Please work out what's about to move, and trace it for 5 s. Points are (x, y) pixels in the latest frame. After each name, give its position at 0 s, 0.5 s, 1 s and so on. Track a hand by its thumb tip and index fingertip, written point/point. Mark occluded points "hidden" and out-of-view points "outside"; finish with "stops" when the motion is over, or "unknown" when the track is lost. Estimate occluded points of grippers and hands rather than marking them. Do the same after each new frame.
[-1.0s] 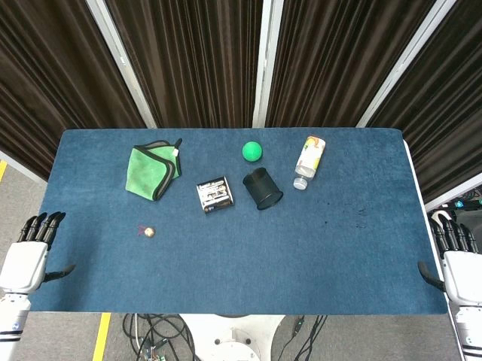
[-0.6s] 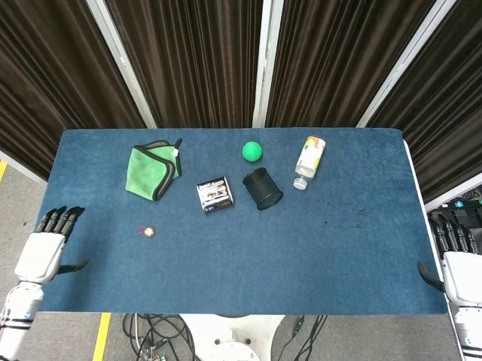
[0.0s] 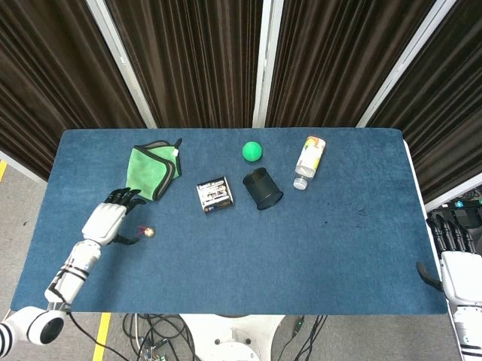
small gold bell with red string: (148, 232) (148, 232) (148, 232) (148, 232) (148, 232) (148, 232) (149, 232) (150, 231) (152, 226) (148, 212) (142, 214)
left robot hand: (139, 240)/(145, 203) (145, 239)/(149, 214) (149, 238)/(154, 217) (148, 235)/(152, 222) (148, 232)/(150, 224) (147, 232)/(149, 226) (147, 232)/(148, 227) (147, 231)/(148, 227) (149, 227)/(150, 222) (145, 215)/(145, 210) (141, 217)/(141, 212)

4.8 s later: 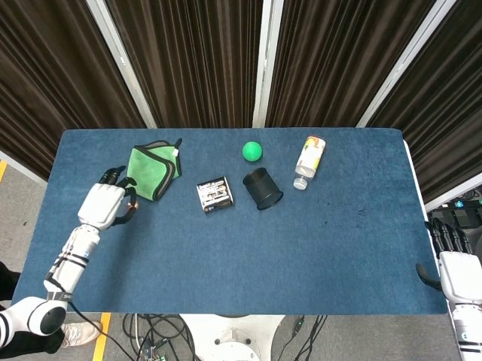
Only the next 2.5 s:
small gold bell with red string: (134, 205) (154, 229) (152, 237) stops
left robot hand: (134, 208)/(133, 203) (151, 230)/(151, 225) (149, 238)/(150, 233) (148, 239)/(149, 232) (146, 238)/(156, 205) (99, 255)/(96, 208)

